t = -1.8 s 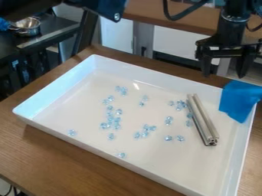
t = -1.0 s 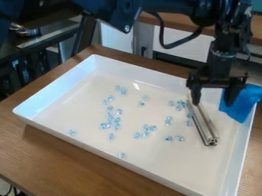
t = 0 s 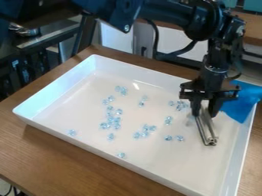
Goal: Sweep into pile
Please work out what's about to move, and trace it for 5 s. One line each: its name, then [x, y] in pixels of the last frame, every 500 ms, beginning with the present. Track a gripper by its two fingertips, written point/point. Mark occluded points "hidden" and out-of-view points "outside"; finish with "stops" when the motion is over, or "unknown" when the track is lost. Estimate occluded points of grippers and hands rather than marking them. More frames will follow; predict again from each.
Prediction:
silver aluminium bar: [203, 119] [203, 120] [185, 122] [151, 115] [98, 111] [66, 110] [87, 97] [152, 105] [164, 127] [156, 139] [142, 138]
small blue crystal beads: [139, 117] [139, 117] [137, 117] [128, 118] [101, 119] [81, 121] [73, 122] stops
black robot gripper: [196, 116]/[212, 117] [195, 117]/[210, 117] [176, 121]/[191, 120] [144, 116]/[158, 112] [91, 112]/[105, 109] [58, 111]/[73, 107] [80, 98]/[94, 92] [144, 106]/[160, 102] [156, 126]/[172, 125] [147, 136]/[163, 137] [133, 135]/[149, 136]

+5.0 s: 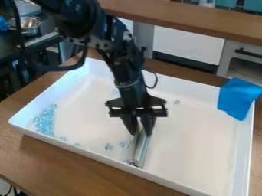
silver aluminium bar: [142, 138] [117, 127] [80, 116] [64, 111] [108, 103] [159, 95] [181, 101] [188, 109] [177, 109] [157, 105] [133, 93]
small blue crystal beads: [73, 122] [70, 121] [66, 118] [63, 117] [63, 116] [63, 116] [63, 116] [63, 116] [63, 116] [62, 116] [59, 116]
black robot gripper: [133, 135]/[149, 136] [108, 123]/[122, 124] [72, 111]/[86, 113] [55, 106]/[69, 109] [100, 99]/[114, 101] [151, 93]/[166, 93] [173, 100]/[189, 101] [181, 108]/[196, 109] [170, 108]/[185, 109] [151, 104]/[165, 104] [126, 93]/[139, 91]

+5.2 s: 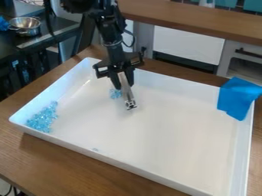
silver aluminium bar: [125, 88] [125, 91] [104, 99] [67, 113] [76, 114] [114, 112] [113, 128] [109, 127] [97, 123] [83, 116] [73, 110]
small blue crystal beads: [59, 115] [58, 116] [54, 118] [46, 121] [43, 123] [44, 125] [44, 125] [44, 125] [44, 125] [43, 122] [42, 117]
black robot gripper: [119, 89]/[131, 86] [117, 92]/[129, 86] [97, 101]/[109, 95] [61, 117]/[74, 110] [68, 119]/[83, 111] [106, 114]/[121, 108] [105, 126]/[121, 125] [100, 124]/[116, 124] [89, 119]/[104, 120] [75, 113]/[90, 114] [65, 106]/[79, 109]

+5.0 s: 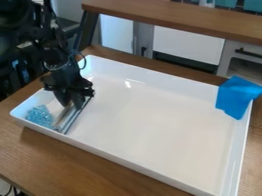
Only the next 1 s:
silver aluminium bar: [73, 110] [110, 94] [170, 101]
black robot gripper: [65, 106]/[79, 109] [103, 91]/[117, 92] [162, 99]/[179, 101]

